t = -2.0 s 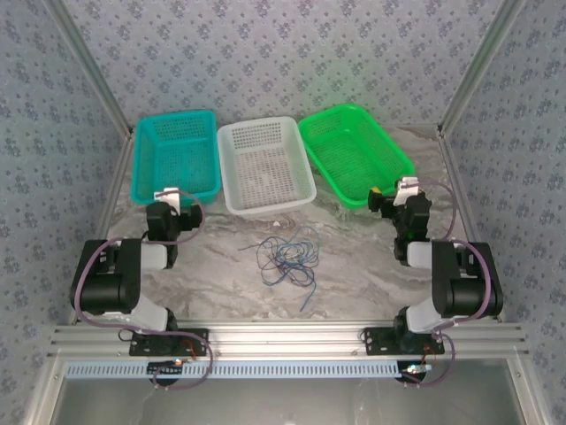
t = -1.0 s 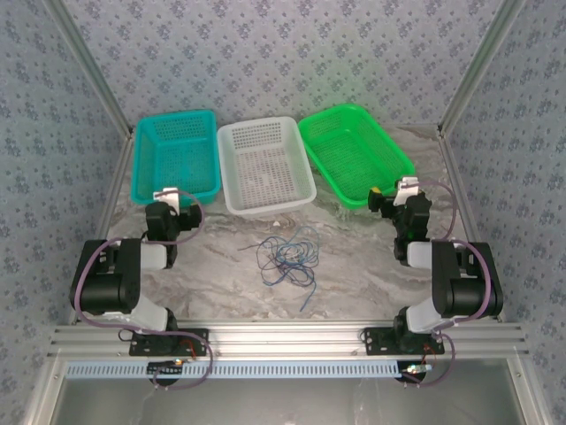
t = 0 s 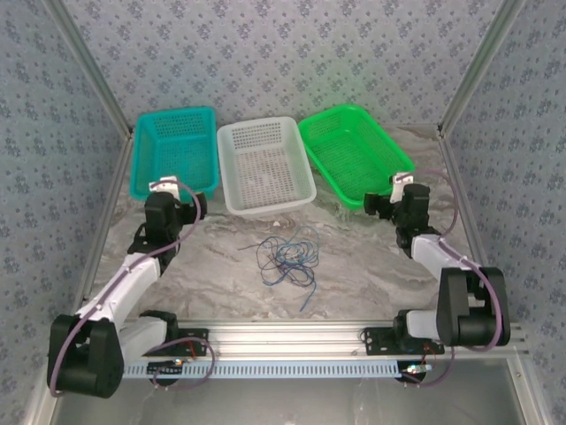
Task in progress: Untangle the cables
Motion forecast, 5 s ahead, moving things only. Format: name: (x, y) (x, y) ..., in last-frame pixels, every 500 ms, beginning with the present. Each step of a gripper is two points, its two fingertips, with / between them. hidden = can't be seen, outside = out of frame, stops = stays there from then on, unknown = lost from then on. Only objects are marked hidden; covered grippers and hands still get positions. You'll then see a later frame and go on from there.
teal plastic basket: (175, 153) (174, 154) (174, 154) (175, 155) (175, 162) (174, 174) stops
green plastic basket: (356, 156) (355, 156) (353, 157) (357, 171) (361, 181) (365, 183) stops
black cable: (283, 255) (283, 255) (283, 255) (283, 255) (283, 255) (283, 255) (283, 255) (283, 255) (281, 252) (277, 243) (278, 244)
blue cable: (294, 264) (294, 264) (294, 264) (294, 264) (294, 264) (294, 264) (294, 264) (294, 264) (291, 262) (283, 257) (282, 260)
purple cable: (288, 263) (288, 263) (288, 263) (288, 263) (288, 263) (288, 263) (288, 263) (288, 263) (284, 261) (275, 257) (273, 260)
white cable: (294, 251) (294, 251) (294, 251) (294, 251) (294, 251) (294, 251) (294, 251) (294, 251) (291, 248) (284, 240) (284, 242)
robot's left gripper: (164, 199)/(196, 194) (165, 170)/(198, 167) (177, 182)/(203, 179) (191, 187)/(212, 184) (211, 202)/(231, 202) (205, 203)/(226, 203) (242, 229)/(259, 241) (254, 246)/(268, 257) (266, 247)/(266, 247) (264, 222)/(265, 222) (273, 227)/(274, 228)
robot's right gripper: (370, 195)/(399, 194) (359, 176)/(387, 174) (353, 185)/(372, 187) (348, 203)/(365, 207) (341, 213)/(357, 221) (341, 203)/(359, 210) (323, 213)/(343, 213) (320, 216)/(340, 215) (322, 220)/(343, 219) (303, 242)/(326, 235) (280, 245)/(304, 233)

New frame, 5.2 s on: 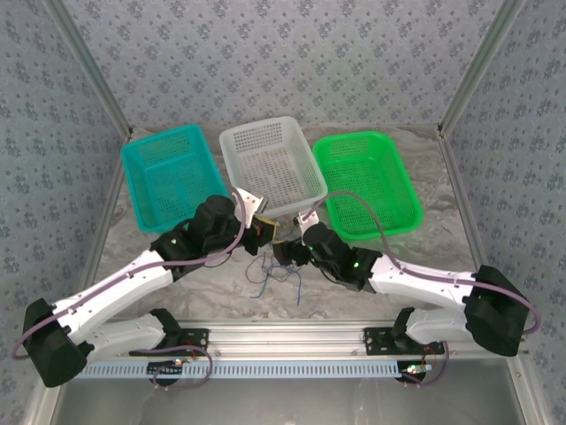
black cable: (279, 244) (279, 247) (274, 250) (269, 251) (269, 251) (267, 251) (266, 249) (262, 238) (277, 238) (288, 227) (293, 210)
white cable: (284, 243) (284, 246) (283, 250) (283, 251) (283, 251) (283, 251) (282, 251) (277, 247) (280, 246) (286, 245) (295, 240)
robot's left gripper: (275, 226)/(276, 226) (281, 212)/(283, 213) (281, 193)/(285, 197) (255, 207)/(264, 213) (218, 216)/(245, 221) (185, 227)/(215, 222) (187, 229)/(217, 224) (202, 224)/(230, 223) (222, 226)/(247, 230) (251, 227)/(273, 238) (275, 224)/(297, 239)
robot's right gripper: (278, 242)/(303, 232) (281, 232)/(308, 227) (293, 240)/(308, 238) (278, 212)/(280, 211) (256, 251)/(271, 241) (256, 260)/(267, 251) (265, 253)/(265, 252) (269, 231)/(270, 231) (285, 230)/(285, 230) (292, 202)/(292, 201) (302, 170)/(302, 170)

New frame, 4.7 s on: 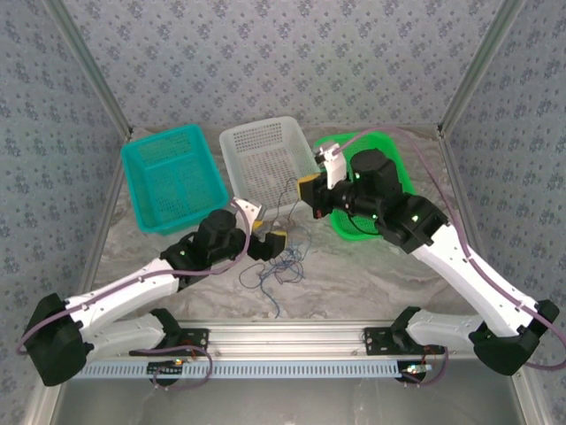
black cable: (291, 217) (295, 206) (296, 204) (305, 188) (315, 176) (318, 176) (317, 180) (317, 184) (310, 176) (319, 158) (295, 140)
blue cable: (283, 266) (292, 261) stops
white cable: (290, 244) (298, 237) stops
robot's left gripper: (263, 222)/(285, 235) (283, 222)/(304, 238) (304, 212)/(320, 224) (311, 219)/(320, 225) (304, 226)/(309, 229) (278, 221)/(299, 234) (250, 201)/(276, 216) (275, 179)/(296, 197) (304, 179)/(304, 179) (290, 131)/(290, 131) (269, 122)/(269, 122)
robot's right gripper: (298, 185)/(299, 184) (299, 170)/(299, 170) (294, 168)/(294, 167) (316, 143)/(316, 143) (336, 133)/(337, 133) (339, 138)/(339, 138) (331, 135)/(332, 135) (326, 134)/(327, 134) (331, 135)/(332, 135) (331, 137)/(332, 137) (316, 122)/(317, 122)

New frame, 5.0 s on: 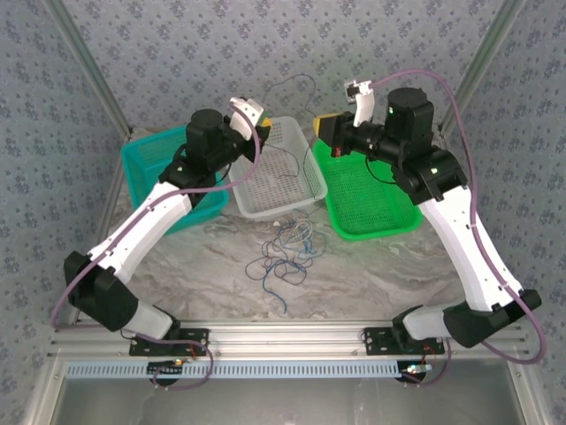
black cable: (295, 140) (286, 130) (280, 141) (278, 173) (277, 180) stops
purple cable: (279, 259) (279, 259) (279, 259) (279, 259) (279, 259) (279, 259) (279, 259) (278, 258) (280, 250) (279, 242) (279, 239)
robot's left gripper: (269, 122)/(269, 122) (249, 118)/(249, 118) (245, 130)/(245, 131) (240, 148)/(253, 151) (217, 163)/(241, 163) (241, 221)/(262, 226) (252, 241)/(268, 245) (265, 245)/(267, 245) (264, 215)/(264, 215) (259, 210)/(259, 210) (260, 203)/(260, 203)
robot's right gripper: (316, 122)/(317, 121) (303, 79)/(303, 79) (283, 86)/(283, 86) (285, 140)/(286, 140) (281, 154)/(299, 156) (289, 162)/(310, 162) (302, 179)/(323, 178) (305, 177)/(327, 176) (286, 198)/(310, 193) (269, 213)/(292, 206) (270, 212)/(293, 204)

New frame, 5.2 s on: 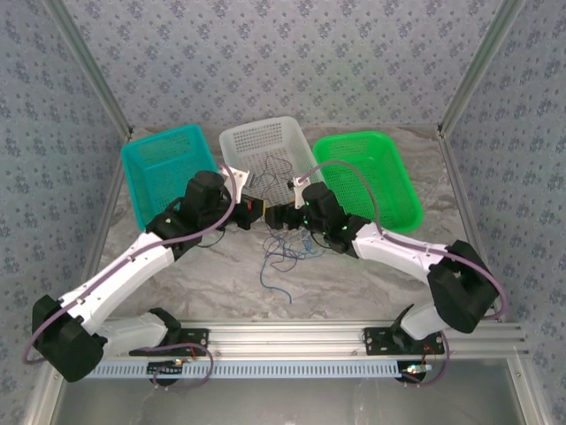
purple cable: (279, 238) (276, 230) (273, 221) (270, 212) (272, 213) (275, 213) (276, 218) (275, 241) (275, 247) stops
robot's left gripper: (265, 203)/(265, 203) (264, 185)/(264, 185) (257, 162)/(257, 163) (252, 156)/(254, 157) (257, 160)/(259, 161) (260, 160)/(262, 161) (262, 161)/(264, 162) (262, 167)/(264, 168) (235, 197)/(248, 199) (211, 206)/(234, 204) (205, 206)/(233, 202)
robot's right gripper: (267, 210)/(290, 202) (266, 212)/(288, 208) (286, 247)/(308, 243) (285, 234)/(312, 230) (290, 204)/(317, 198) (280, 200)/(303, 196) (271, 199)/(284, 196) (282, 185)/(287, 184) (276, 228)/(292, 223) (269, 255)/(284, 248) (271, 258)/(272, 258)

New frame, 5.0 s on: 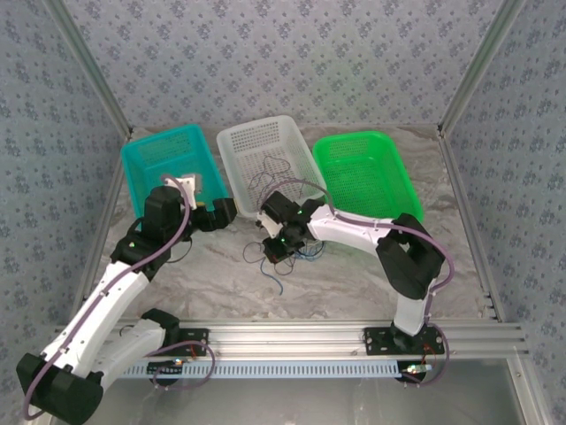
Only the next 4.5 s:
purple cable: (274, 251) (272, 236) (270, 214) (269, 200) (272, 198) (277, 190) (281, 182) stops
robot's left gripper: (205, 206)/(233, 202) (206, 201)/(233, 198) (212, 186)/(236, 188) (237, 172)/(258, 180) (247, 171)/(267, 175) (264, 198)/(281, 201) (262, 204)/(281, 207) (227, 198)/(256, 197) (245, 213)/(270, 220) (263, 218)/(286, 229)
robot's right gripper: (271, 258)/(271, 258) (249, 211)/(250, 211) (257, 163)/(257, 162) (252, 161)/(252, 160) (248, 159)/(248, 159) (263, 135)/(264, 134) (289, 116)/(289, 115) (287, 114)/(287, 113) stops

